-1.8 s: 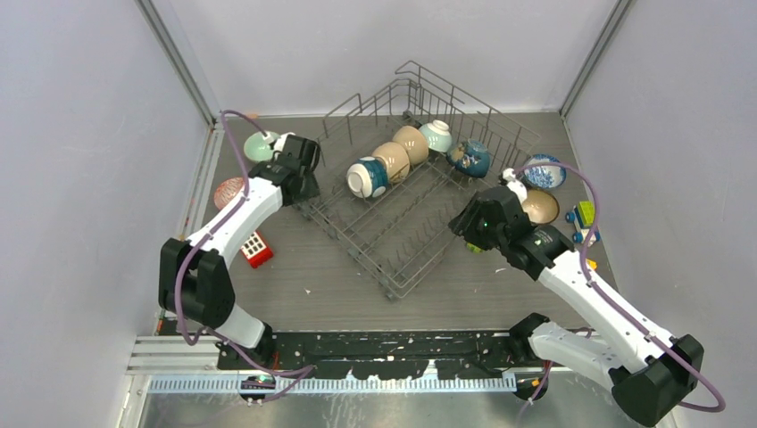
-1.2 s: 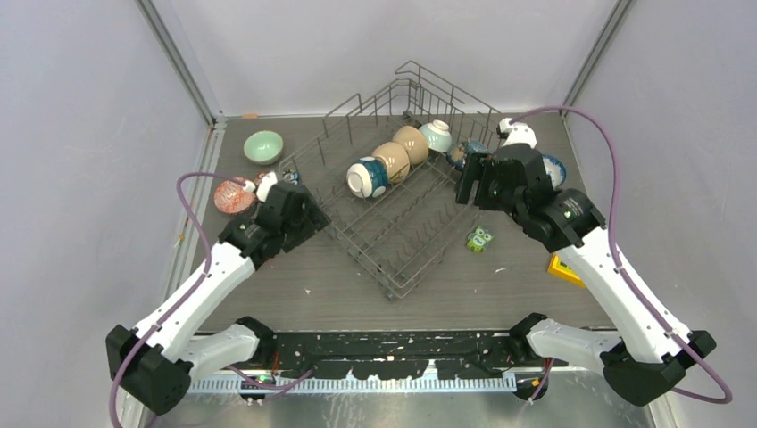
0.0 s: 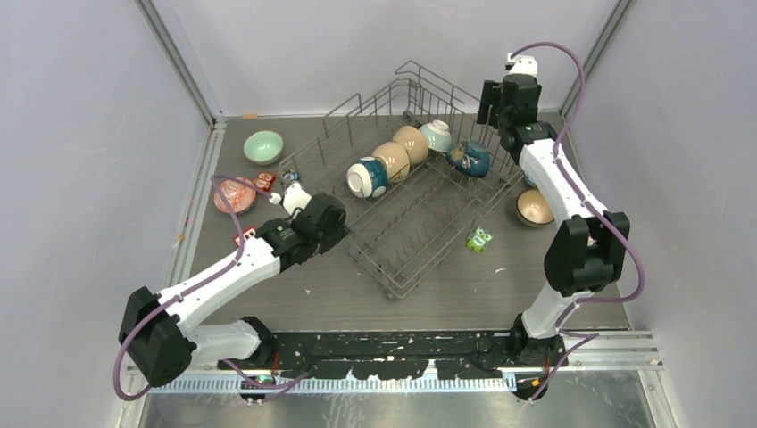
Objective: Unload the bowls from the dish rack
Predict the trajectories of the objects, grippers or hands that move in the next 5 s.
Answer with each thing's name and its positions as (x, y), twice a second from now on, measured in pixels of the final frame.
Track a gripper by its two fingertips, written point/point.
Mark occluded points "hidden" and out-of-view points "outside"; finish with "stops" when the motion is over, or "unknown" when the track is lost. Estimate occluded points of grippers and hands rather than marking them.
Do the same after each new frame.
wire dish rack: (409, 181) (407, 181) (405, 181) (404, 182) (402, 185) (400, 190) (404, 197) stops
beige bowl: (390, 162) (390, 161) (388, 160) (387, 161) (384, 164) (382, 170) (391, 177) (397, 178) (403, 178) stops
tan bowl: (410, 145) (411, 144) (410, 144) (408, 145) (407, 150) (407, 158) (417, 167) (424, 171) (431, 175) stops
pale mint bowl: (435, 136) (436, 136) (436, 137) (435, 138) (434, 144) (436, 154) (448, 168) (455, 173) (462, 179) (462, 180) hidden
dark blue floral bowl: (470, 158) (470, 159) (468, 161) (466, 163) (463, 170) (462, 184) (469, 202) (471, 211) (474, 219) stops
robot's left gripper: (333, 235)/(343, 227) (334, 227)/(339, 223) (328, 223)/(333, 220) (326, 222)/(331, 220) (317, 226)/(322, 224) (306, 227)/(311, 225) (303, 223)/(308, 222) (304, 211)/(307, 211) (305, 205)/(307, 205) (294, 198)/(327, 193) (291, 233)/(322, 227)
robot's right gripper: (488, 110)/(518, 113) (494, 109)/(504, 109) (497, 123)/(524, 125) (503, 126)/(525, 128) (501, 137)/(530, 140) (503, 157)/(514, 157) (509, 184)/(521, 185) (511, 199)/(522, 201) (499, 202)/(522, 209) (501, 151)/(530, 160) (386, 178)/(408, 182)

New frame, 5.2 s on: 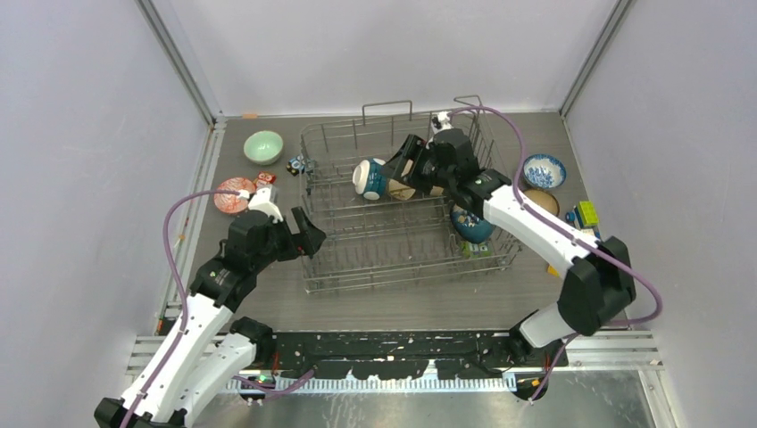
robot's right gripper: (382, 171)/(401, 179) (382, 166)/(397, 177) (376, 170)/(392, 181) (371, 175)/(387, 185) (367, 178)/(381, 187) (365, 180)/(380, 187) (367, 178)/(384, 185) (374, 160)/(386, 166) (370, 162)/(380, 169) (366, 164)/(373, 170) (365, 166)/(369, 171)

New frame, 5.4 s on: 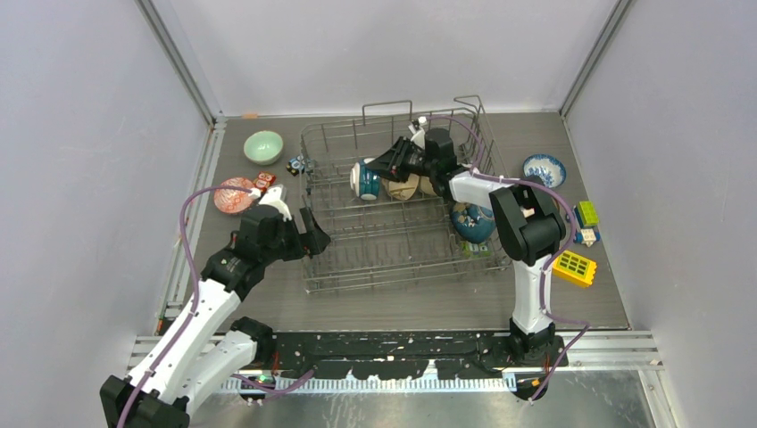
beige bowl: (401, 181) (401, 181) (402, 182) (402, 182) (402, 182) (404, 187) (407, 194) stops
tan bowl: (432, 175) (432, 175) (433, 177) (433, 177) (433, 177) (435, 182) (436, 187) (438, 188) stops
dark blue floral bowl: (474, 220) (475, 220) (475, 221) (475, 221) (475, 221) (479, 224) (484, 228) (484, 231) (484, 237) stops
robot's left gripper: (300, 243)/(328, 237) (299, 243)/(324, 236) (298, 240)/(317, 235) (297, 240)/(316, 234) (297, 240)/(315, 234) (297, 239)/(315, 234) (298, 239)/(316, 233) (311, 226)/(312, 225) stops

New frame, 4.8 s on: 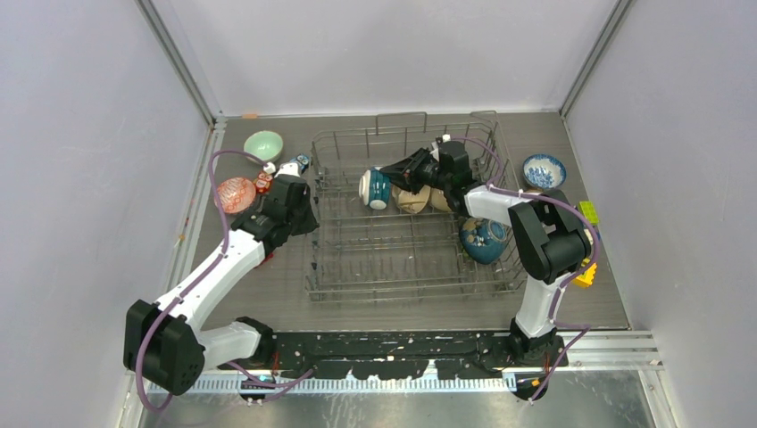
robot's right gripper: (380, 170)/(381, 173) (382, 167)/(383, 171) (382, 167)/(383, 171) (385, 174)/(389, 182) (381, 180)/(388, 190) (381, 190)/(386, 193) (375, 190)/(381, 193) (373, 186)/(376, 187) (369, 183)/(370, 184) (370, 179)/(370, 179) (370, 174)/(370, 175)

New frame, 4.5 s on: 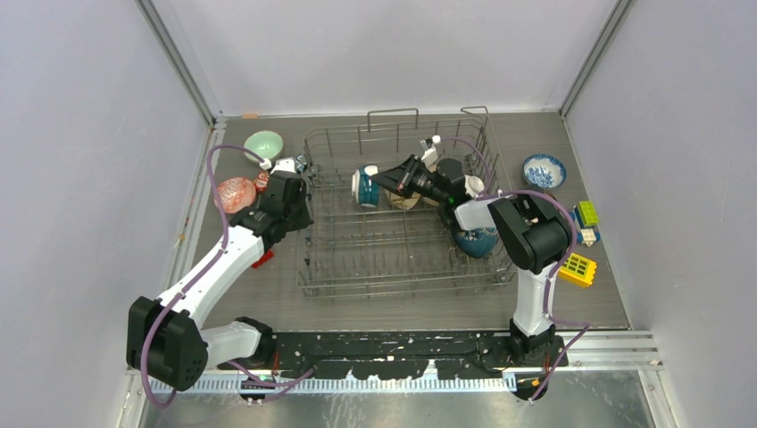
teal and white bowl: (365, 186) (365, 185) (366, 184) (370, 183) (372, 181) (376, 180) (377, 179) (380, 182) (382, 185) stops
robot's right gripper: (370, 178)/(370, 179) (370, 174)/(370, 174) (372, 172)/(372, 173) (377, 171)/(377, 171) (380, 167)/(380, 167) (386, 163)/(386, 163) (387, 161)/(387, 162) (388, 169)/(389, 170) (383, 173)/(391, 183) (366, 196)/(377, 197) (380, 197)/(401, 204)

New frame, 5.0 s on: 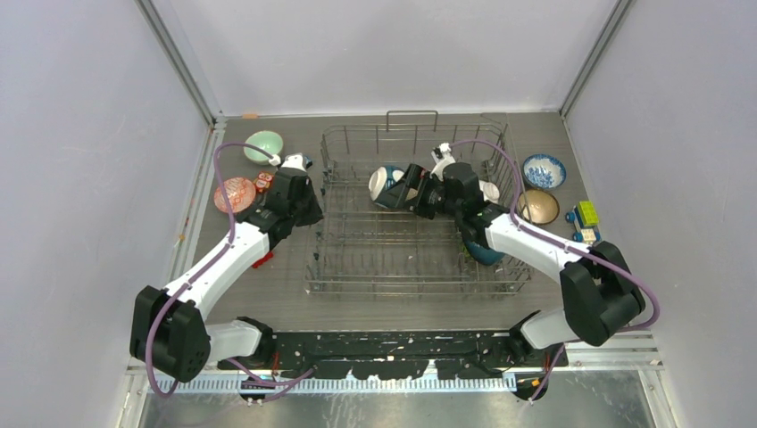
teal and white bowl: (387, 187) (387, 187) (385, 186) (383, 186) (381, 186) (381, 183) (381, 172) (382, 148) (386, 145) (396, 173) (407, 200)
robot's left gripper: (316, 211)/(318, 211) (316, 212)/(318, 211) (316, 211)/(318, 211) (317, 211)/(318, 211) (317, 212)/(318, 211) (317, 212)/(318, 212) (318, 208)/(319, 208) (319, 207)/(320, 207) (317, 211)/(319, 211) (294, 219)/(318, 211) (287, 211)/(314, 203)
robot's right gripper: (380, 197)/(402, 204) (382, 197)/(404, 207) (374, 190)/(391, 197) (377, 183)/(387, 186) (375, 180)/(379, 182) (380, 174)/(382, 176) (382, 161)/(383, 164) (385, 119)/(384, 120) (381, 124)/(381, 125) (376, 157)/(377, 157) (392, 206)/(393, 205)

